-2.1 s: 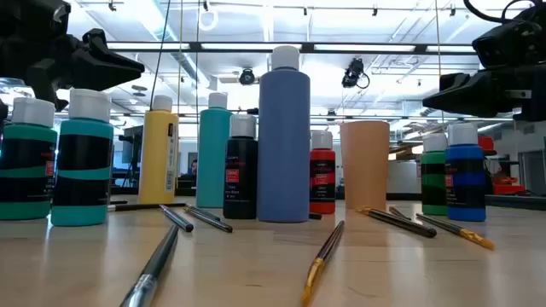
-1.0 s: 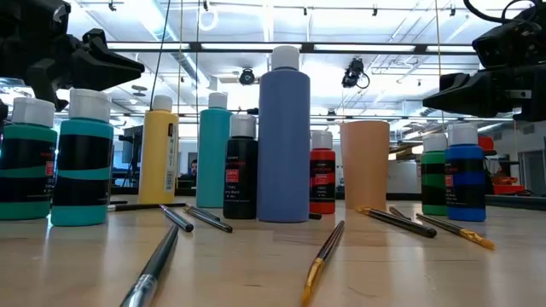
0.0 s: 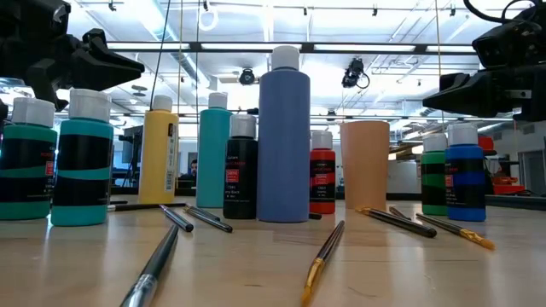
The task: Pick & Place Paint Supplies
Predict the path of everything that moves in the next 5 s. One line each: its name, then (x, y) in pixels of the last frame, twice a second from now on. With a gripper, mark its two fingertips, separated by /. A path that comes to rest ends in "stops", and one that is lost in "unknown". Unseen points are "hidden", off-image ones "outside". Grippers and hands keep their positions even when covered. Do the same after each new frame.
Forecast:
robot's left gripper: (143, 69)/(140, 75) (143, 69)/(140, 75) (143, 69)/(140, 74) (145, 66)/(142, 71) (145, 66)/(142, 72) (142, 46)/(136, 42) (141, 40)/(136, 36) stops
robot's right gripper: (424, 103)/(424, 103) (424, 103)/(424, 103) (424, 103)/(424, 103) (420, 99)/(420, 99) (420, 96)/(419, 96) (429, 56)/(428, 56) (424, 36)/(423, 36) (424, 22)/(424, 22) (424, 23)/(420, 29) stops

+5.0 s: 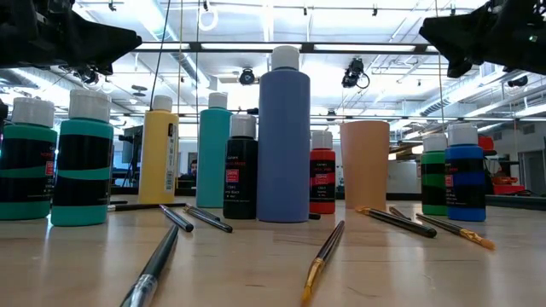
robot's left gripper: (141, 41)/(136, 36) (141, 41)/(136, 36) (141, 41)/(136, 36) (141, 41)/(136, 36) (141, 41)/(136, 36) (141, 41)/(136, 36) (141, 41)/(136, 36) (141, 41)/(136, 36) (141, 40)/(136, 36) (141, 36)/(136, 30) (139, 32)/(133, 25)
robot's right gripper: (423, 20)/(419, 29) (387, 13)/(382, 26) (331, 37)/(330, 46) (301, 41)/(300, 51) stops

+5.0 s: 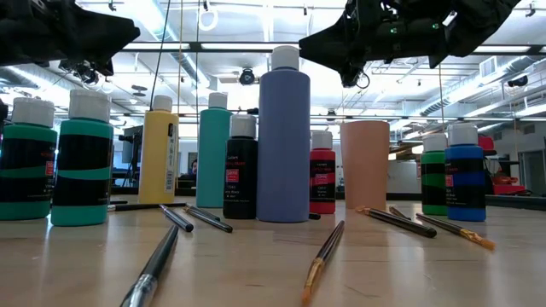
yellow paint bottle: (159, 151) (159, 151) (159, 151) (159, 151) (171, 121) (184, 91) (194, 67) hidden hidden hidden hidden
large black and silver paintbrush: (151, 271) (151, 271) (151, 271) (151, 271) (151, 271) (151, 271) (149, 271) (136, 271) (130, 271) (134, 271) (137, 271)
robot's left gripper: (139, 32)/(133, 25) (145, 33)/(136, 17) (171, 67)/(170, 58) (175, 99)/(179, 92) (172, 115)/(176, 113) (181, 94)/(185, 91) (201, 29)/(206, 26) (234, 88)/(239, 86) (235, 127)/(240, 127) (231, 130)/(237, 129) (224, 130)/(233, 131)
robot's right gripper: (299, 45)/(299, 54) (299, 32)/(299, 40) (300, 19)/(300, 28) (299, 33)/(299, 47) (299, 33)/(299, 46) (299, 33)/(299, 47) (299, 32)/(299, 46) (299, 30)/(299, 44) (299, 34)/(299, 47) (299, 40)/(299, 54) (299, 35)/(299, 50)

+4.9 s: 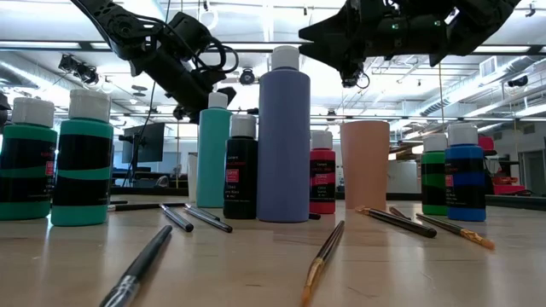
tall turquoise paint bottle: (214, 151) (214, 151) (214, 151) (214, 151) (214, 151) (214, 151) (211, 135) (207, 116) (206, 114) (210, 135) (207, 147)
robot's left gripper: (225, 131)/(233, 131) (226, 112)/(236, 113) (232, 80)/(237, 76) (226, 86)/(221, 76) (229, 98)/(224, 89) (231, 112)/(227, 107) (232, 86)/(231, 80) (216, 51)/(218, 45) (215, 90)/(218, 87) (218, 107)/(222, 106) (212, 121)/(217, 119)

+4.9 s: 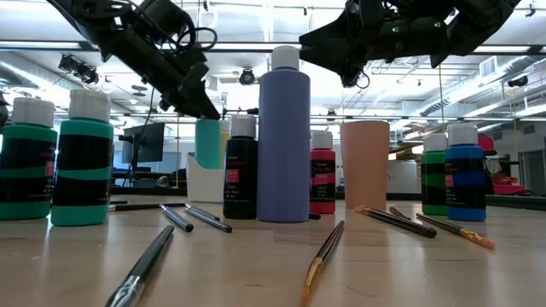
tall turquoise paint bottle: (208, 145) (205, 156) stops
tall lavender paint bottle: (284, 136) (284, 136) (284, 136) (284, 136) (284, 136) (284, 136) (284, 136) (281, 131) (258, 94) (221, 40) (235, 88)
black paint bottle: (241, 168) (241, 168) (241, 168) (241, 168) (241, 168) (241, 168) (241, 168) (239, 168) (228, 168) stops
robot's left gripper: (214, 118)/(219, 117) (210, 123)/(216, 122) (210, 123)/(215, 123) (210, 122)/(217, 121) (208, 75)/(214, 71) (191, 11)/(185, 1) (177, 28)/(171, 19) (177, 28)/(171, 20) (177, 30)/(173, 23) (177, 31)/(173, 24) (177, 36)/(173, 29)
robot's right gripper: (299, 42)/(299, 56) (299, 42)/(299, 56) (299, 41)/(299, 56) (301, 37)/(299, 53) (314, 6)/(301, 28) (286, 8)/(268, 35) (283, 29)/(255, 50) (290, 50)/(264, 70) (275, 9)/(260, 21) outside (235, 46)/(240, 51)

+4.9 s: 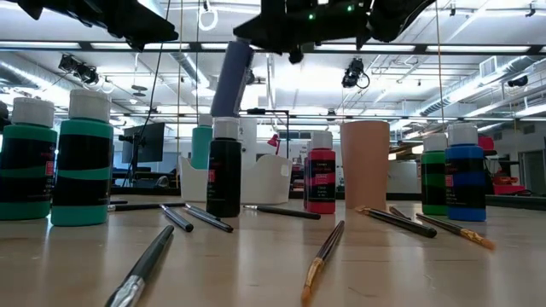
tall lavender paint bottle: (233, 76) (244, 136) (244, 148) (245, 157) stops
dark red paint bottle: (315, 176) (315, 176) (315, 176) (315, 176) (315, 176) (315, 176) (315, 176) (315, 176) (315, 176) (315, 176) (306, 163)
peach plastic cup: (365, 165) (365, 165) (365, 165) (365, 165) (365, 165) (365, 165) (365, 165) (365, 165) (368, 165) (375, 165) (376, 165)
robot's right gripper: (235, 32)/(240, 38) (238, 99)/(246, 101) (236, 120)/(244, 123) (234, 122)/(242, 125) (232, 125)/(244, 129) (232, 125)/(244, 129) (234, 122)/(247, 123) (254, 101)/(259, 106) (303, 139)/(302, 142) (314, 153)/(312, 155) (310, 151)/(308, 152)

